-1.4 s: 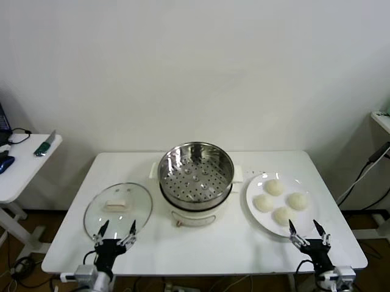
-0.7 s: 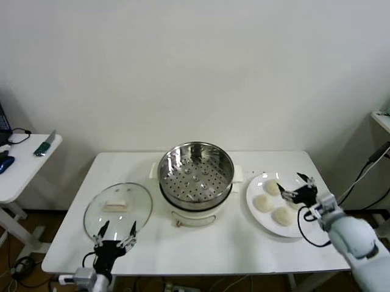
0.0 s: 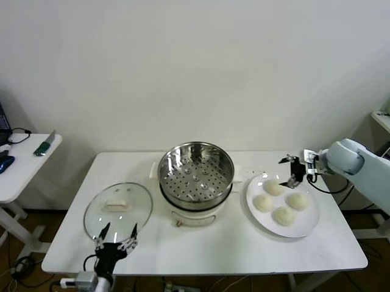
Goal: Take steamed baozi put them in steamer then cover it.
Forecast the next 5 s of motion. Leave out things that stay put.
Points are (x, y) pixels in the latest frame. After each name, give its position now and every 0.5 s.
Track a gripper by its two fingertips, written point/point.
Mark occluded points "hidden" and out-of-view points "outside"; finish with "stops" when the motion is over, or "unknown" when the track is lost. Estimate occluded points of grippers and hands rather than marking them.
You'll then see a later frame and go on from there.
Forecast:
white baozi: (274, 187) (274, 187) (273, 187) (273, 187) (272, 181) (271, 175) (256, 156) (234, 142) (219, 150) (204, 157) (197, 162)
robot's right gripper: (285, 171)/(288, 192) (283, 169)/(288, 188) (277, 173)/(282, 191) (277, 176)/(282, 194) (275, 178)/(278, 192) (274, 170)/(278, 183) (252, 138)/(260, 151) (211, 138)/(225, 147) (199, 152)/(214, 157) (195, 157)/(209, 162) (191, 158)/(208, 164)

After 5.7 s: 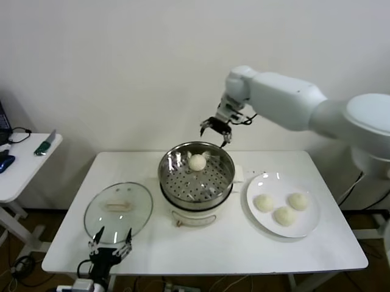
white baozi: (263, 203) (263, 203) (263, 203) (263, 203) (263, 203) (262, 200) (266, 187) (243, 150) (193, 147) (177, 167) (176, 172)
robot's right gripper: (219, 131)/(236, 146) (267, 151)/(276, 171) (271, 176)/(277, 196) (266, 188)/(271, 208) (264, 193)/(269, 212) (264, 194)/(268, 210) (264, 174)/(270, 191) (232, 137)/(239, 155) (187, 144)/(194, 162) (177, 162)/(183, 178) (176, 166)/(182, 184)

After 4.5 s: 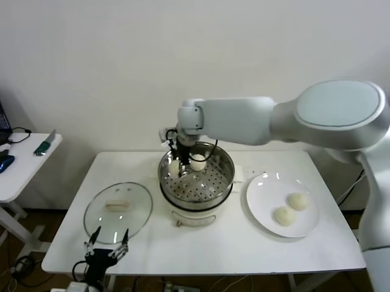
white baozi: (177, 168) (176, 173) (175, 176) stops
white baozi: (284, 215) (284, 215) (284, 215) (284, 215) (284, 215) (284, 215) (284, 215) (284, 215) (283, 211) (275, 182) (237, 158)
robot's right gripper: (177, 162)/(183, 179) (176, 166)/(182, 184) (184, 159)/(191, 179) (246, 158)/(255, 180) (288, 185)/(297, 207) (291, 196)/(298, 218) (287, 203)/(294, 224) (285, 207)/(291, 225) (283, 204)/(289, 220) (271, 166)/(282, 181) (226, 150)/(244, 161)

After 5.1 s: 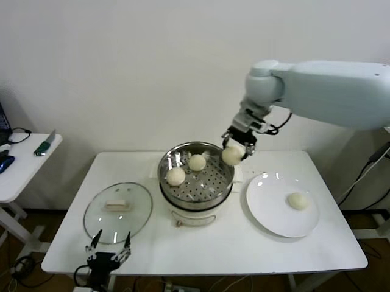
white baozi: (232, 155) (219, 169) (205, 182) (194, 193) stops
white baozi: (297, 201) (297, 201) (297, 201) (297, 201) (297, 201) (297, 201) (297, 201) (297, 201) (298, 200) (299, 198) (299, 192)
robot's right gripper: (220, 152)/(238, 162) (192, 171)/(212, 177) (189, 186)/(208, 191) (186, 191)/(207, 197) (196, 172)/(218, 181) (252, 150)/(268, 168) (297, 170)/(309, 191) (301, 184)/(311, 204) (301, 190)/(309, 210) (300, 193)/(307, 210) (301, 186)/(307, 202)

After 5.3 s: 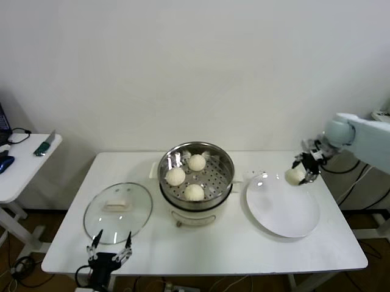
white baozi: (295, 176) (260, 154) (227, 160) (218, 171) (215, 175) stops
robot's left gripper: (104, 228)/(132, 230) (106, 227)/(133, 229) (102, 228)/(130, 230) (101, 228)/(129, 230) (101, 227)/(129, 229) (100, 227)/(128, 229) (102, 226)/(129, 227) (104, 225)/(131, 226) (100, 220)/(128, 221) (92, 211)/(120, 217) (85, 204)/(109, 214)
robot's right gripper: (294, 167)/(301, 183) (258, 146)/(266, 163) (227, 153)/(236, 169) (218, 163)/(226, 178) (214, 165)/(223, 182) (214, 160)/(224, 179) (217, 128)/(216, 150) (248, 111)/(234, 130) (288, 135)/(267, 146) (324, 183)/(300, 187) (321, 212)/(296, 213)

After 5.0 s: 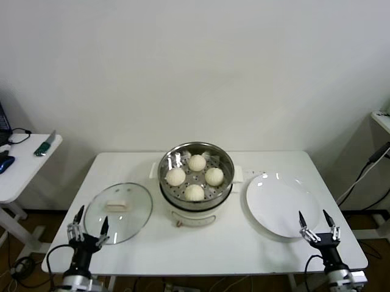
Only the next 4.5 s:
glass lid with cream handle: (118, 213) (118, 213) (118, 213) (118, 213) (118, 213) (118, 213) (112, 205) (106, 197) (102, 179) (132, 172)
robot's left gripper: (85, 204)/(109, 214) (100, 206)/(112, 217) (109, 201)/(116, 213) (111, 193)/(117, 206) (110, 188)/(115, 201) (113, 192)/(115, 198) (114, 194)/(114, 195) (104, 181)/(105, 182) (94, 158)/(95, 159) (119, 149)/(121, 150)
robot's right gripper: (321, 212)/(296, 213) (315, 218)/(291, 219) (314, 222)/(290, 223) (315, 223)/(290, 224) (313, 223)/(289, 224) (311, 222)/(287, 223) (310, 222)/(285, 223) (313, 221)/(288, 223) (315, 220)/(290, 222) (314, 216)/(289, 219)

